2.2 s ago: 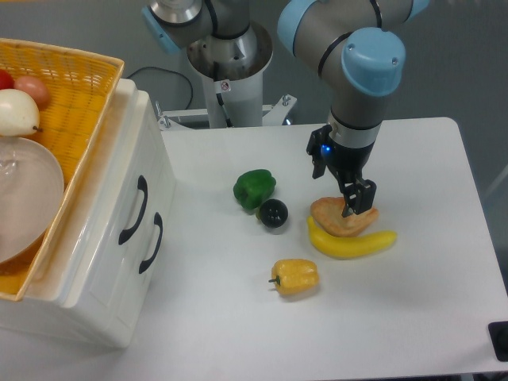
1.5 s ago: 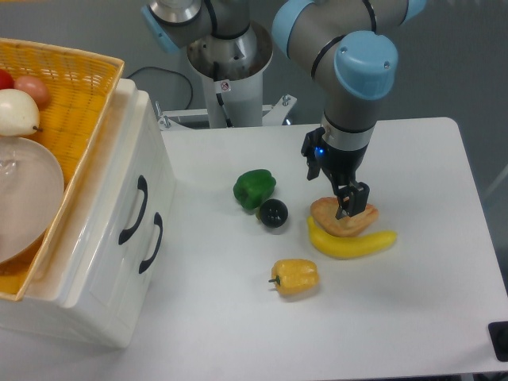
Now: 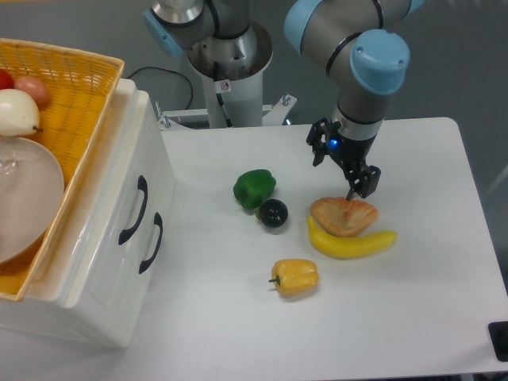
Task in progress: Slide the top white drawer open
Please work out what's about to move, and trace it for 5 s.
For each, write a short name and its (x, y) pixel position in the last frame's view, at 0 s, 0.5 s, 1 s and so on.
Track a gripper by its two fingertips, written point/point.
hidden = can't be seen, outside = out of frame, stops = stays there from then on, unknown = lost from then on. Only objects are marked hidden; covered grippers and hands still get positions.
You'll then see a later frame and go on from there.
gripper: (349, 196)/(318, 165) (342, 193)/(306, 164) (312, 209)/(267, 191) (276, 217)/(231, 203) (244, 224)/(198, 217) (214, 223)/(167, 213) (200, 223)/(152, 209) (198, 219)/(152, 203) (192, 222)/(146, 205) (187, 224)/(141, 207) (184, 225)/(138, 208)

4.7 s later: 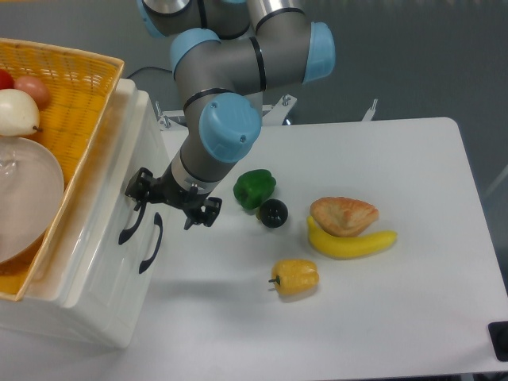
white drawer with black handle: (62, 202) (62, 202) (62, 202) (63, 202) (64, 202) (67, 202) (73, 204) (84, 205) (95, 207) (107, 208) (120, 210)
gripper: (184, 225)/(138, 207) (184, 226)/(138, 209) (184, 226)/(139, 209) (185, 227)/(140, 211) (187, 228)/(142, 211) (191, 230)/(146, 214) (195, 232)/(150, 215) (207, 234)/(161, 217) (215, 237)/(170, 220) (234, 240)/(189, 224) (244, 240)/(199, 225)

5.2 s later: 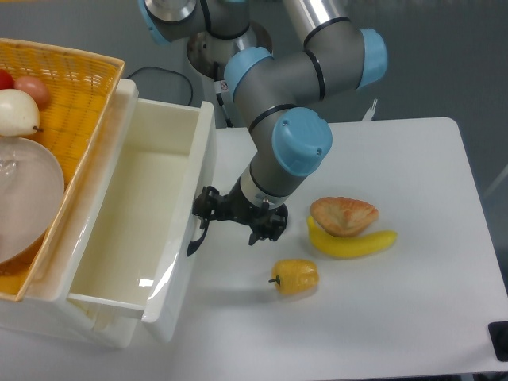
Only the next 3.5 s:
white drawer with black handle: (125, 211) (136, 212) (144, 214) (150, 214) stops
gripper: (249, 240)/(204, 225) (259, 241)/(214, 226) (268, 241)/(224, 227) (275, 241)/(231, 227) (273, 240)/(228, 227) (277, 240)/(234, 227) (296, 239)/(251, 226) (324, 237)/(282, 216)

